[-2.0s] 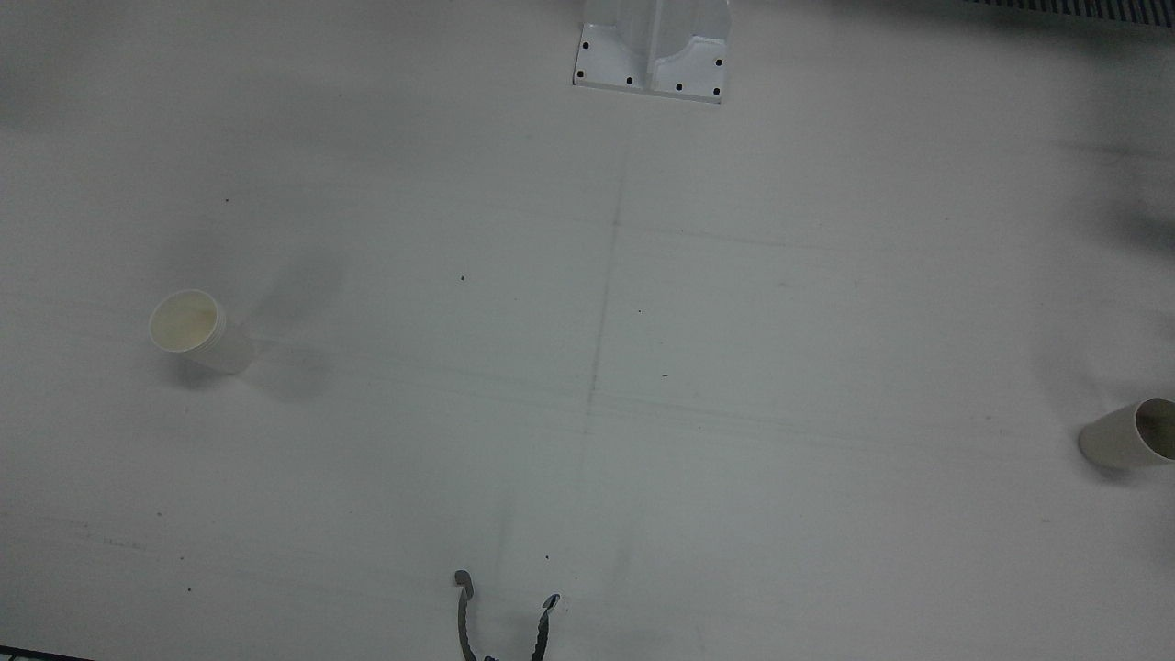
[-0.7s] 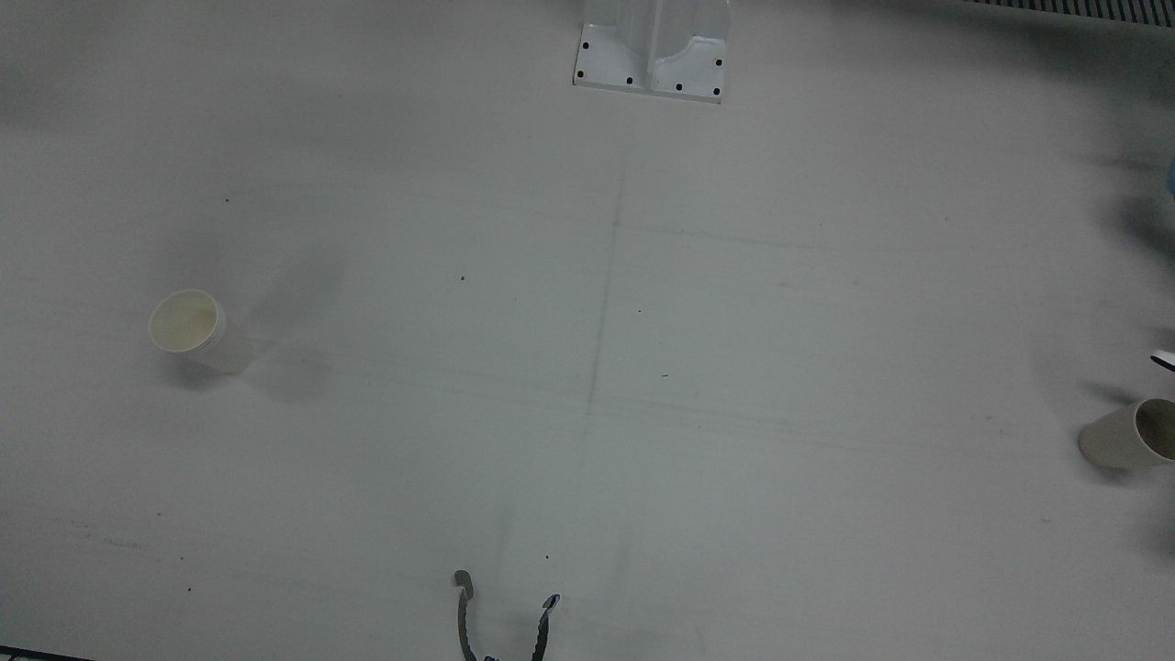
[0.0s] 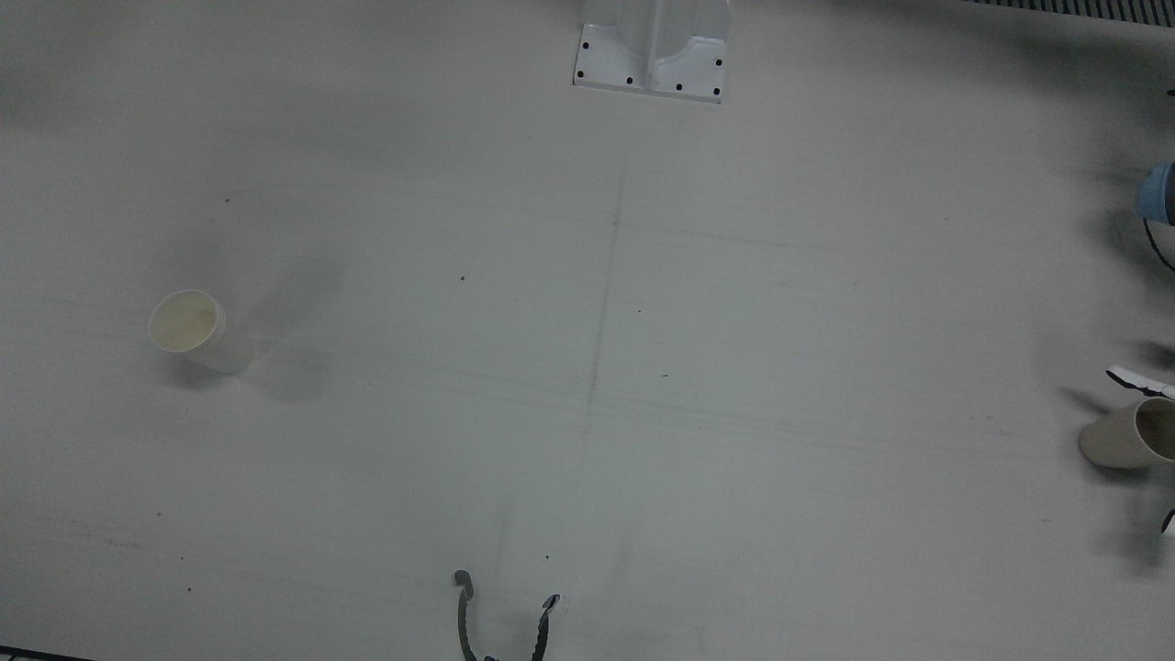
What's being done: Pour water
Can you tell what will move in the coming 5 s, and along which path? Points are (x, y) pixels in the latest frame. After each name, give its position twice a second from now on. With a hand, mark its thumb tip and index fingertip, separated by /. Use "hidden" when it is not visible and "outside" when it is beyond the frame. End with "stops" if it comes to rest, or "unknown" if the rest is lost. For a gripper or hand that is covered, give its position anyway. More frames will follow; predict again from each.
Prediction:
left robot hand: outside outside outside outside outside outside outside (73, 239)/(27, 406) (129, 254)/(31, 401) (202, 274)/(35, 394) (204, 277)/(45, 389)
right robot hand: (1109, 371)/(1164, 531) (1110, 385)/(1148, 506) (1112, 398)/(1133, 481) (1111, 408)/(1118, 460) (1105, 402)/(1107, 454) (1102, 399)/(1102, 452) (1103, 399)/(1103, 453) (1103, 400)/(1103, 453) (1102, 396)/(1103, 450) stops

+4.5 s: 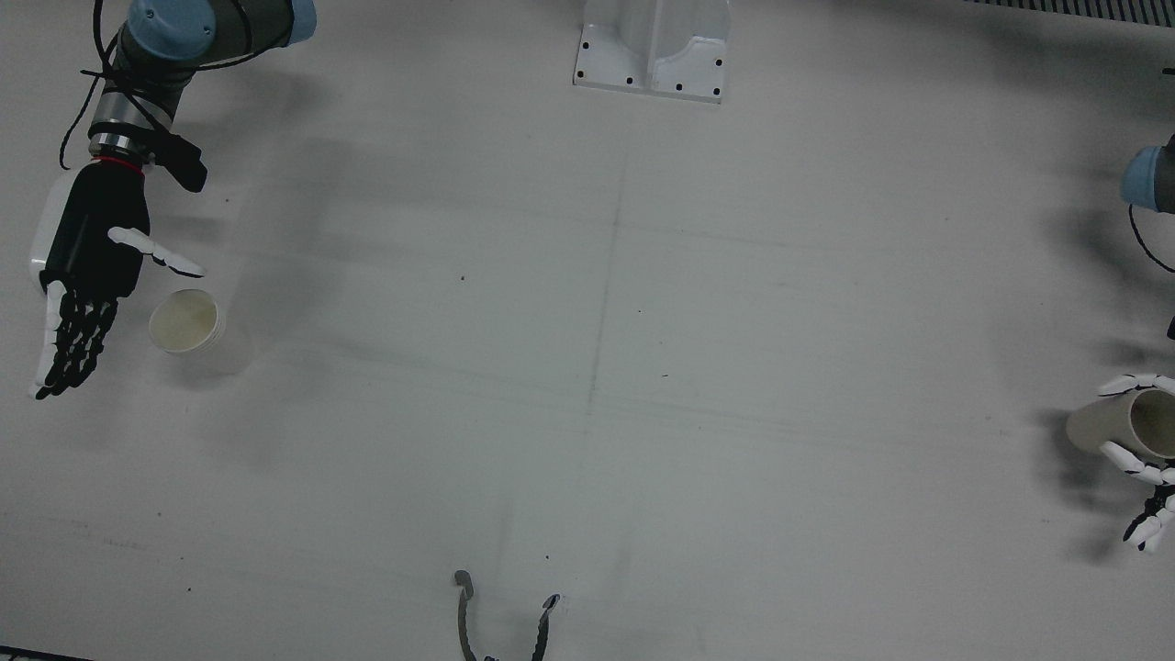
left robot hand: (202, 274)/(35, 395) (204, 277)/(45, 389) (211, 280)/(59, 387) (225, 284)/(80, 391) (236, 290)/(95, 396) (241, 298)/(101, 402) (246, 306)/(108, 409) (253, 314)/(118, 414) (255, 314)/(141, 401) (255, 311)/(168, 382) (255, 308)/(196, 363)

